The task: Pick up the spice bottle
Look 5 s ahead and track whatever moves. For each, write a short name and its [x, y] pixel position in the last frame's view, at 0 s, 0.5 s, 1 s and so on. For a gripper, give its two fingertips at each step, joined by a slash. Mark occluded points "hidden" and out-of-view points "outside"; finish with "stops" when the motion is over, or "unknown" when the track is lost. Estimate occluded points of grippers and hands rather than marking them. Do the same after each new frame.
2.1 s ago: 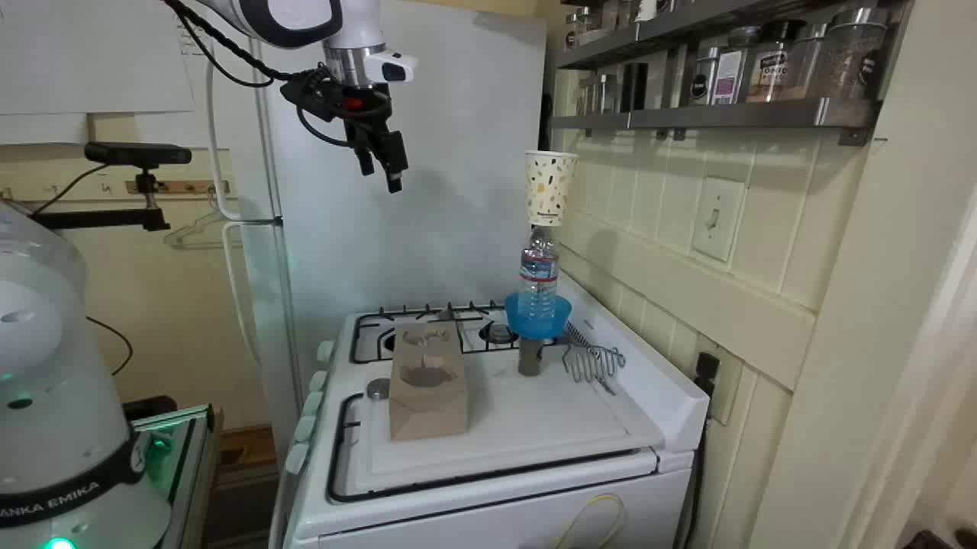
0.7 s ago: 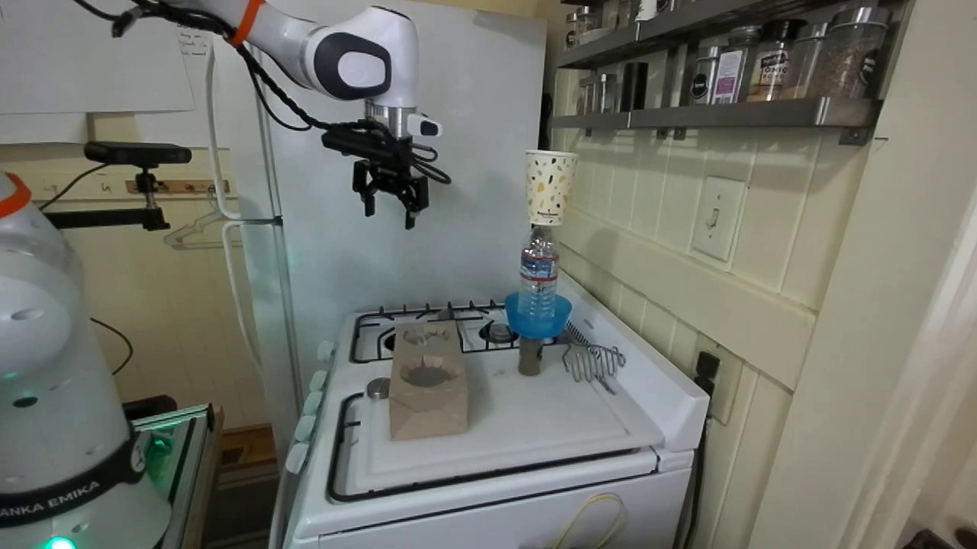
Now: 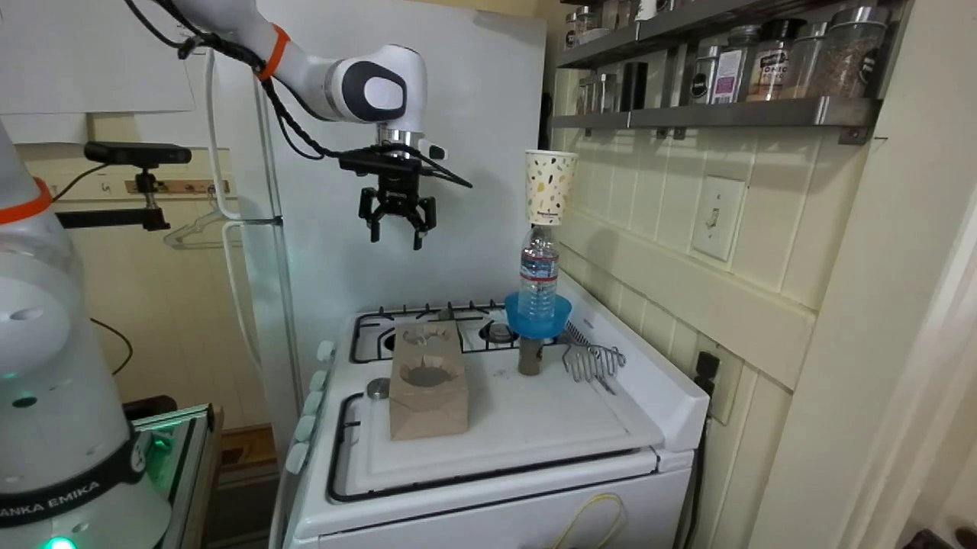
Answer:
gripper: [417, 249]/[378, 242] [438, 265]/[401, 267] [440, 264]/[404, 266] [444, 264]/[406, 267] [454, 284]/[416, 287] [455, 284]/[418, 290] [452, 297]/[417, 305] [452, 308]/[417, 317] stops

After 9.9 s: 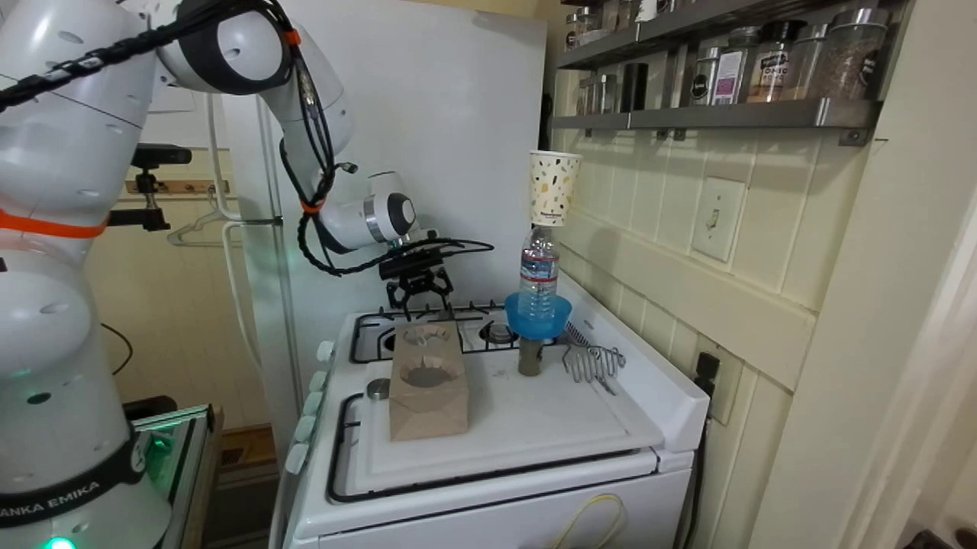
patterned paper cup: [553, 188] [553, 188] [553, 188] [553, 188] [554, 188] [577, 247] [602, 325] [592, 328] [582, 331] stops
gripper: [446, 309]/[412, 319] [446, 314]/[413, 324] [451, 317]/[417, 327] [448, 318]/[417, 328] [450, 319]/[420, 328] [442, 329]/[426, 334] [448, 325]/[424, 332] [451, 321]/[418, 331] [448, 315]/[417, 324] [439, 319]/[424, 323] [431, 321]/[422, 323]

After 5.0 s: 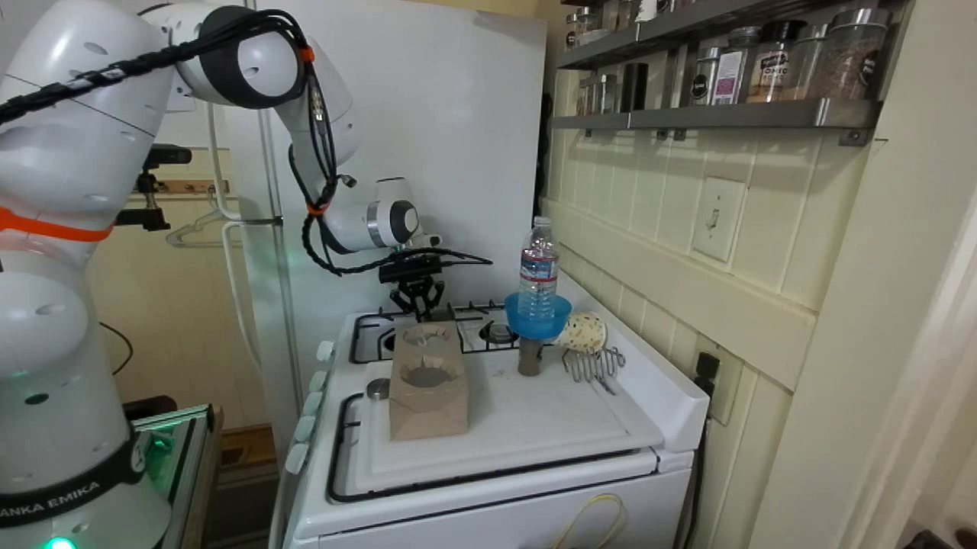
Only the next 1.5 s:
gripper: [431, 321]/[422, 323] [437, 312]/[410, 317] [436, 301]/[402, 308] [432, 301]/[399, 307]

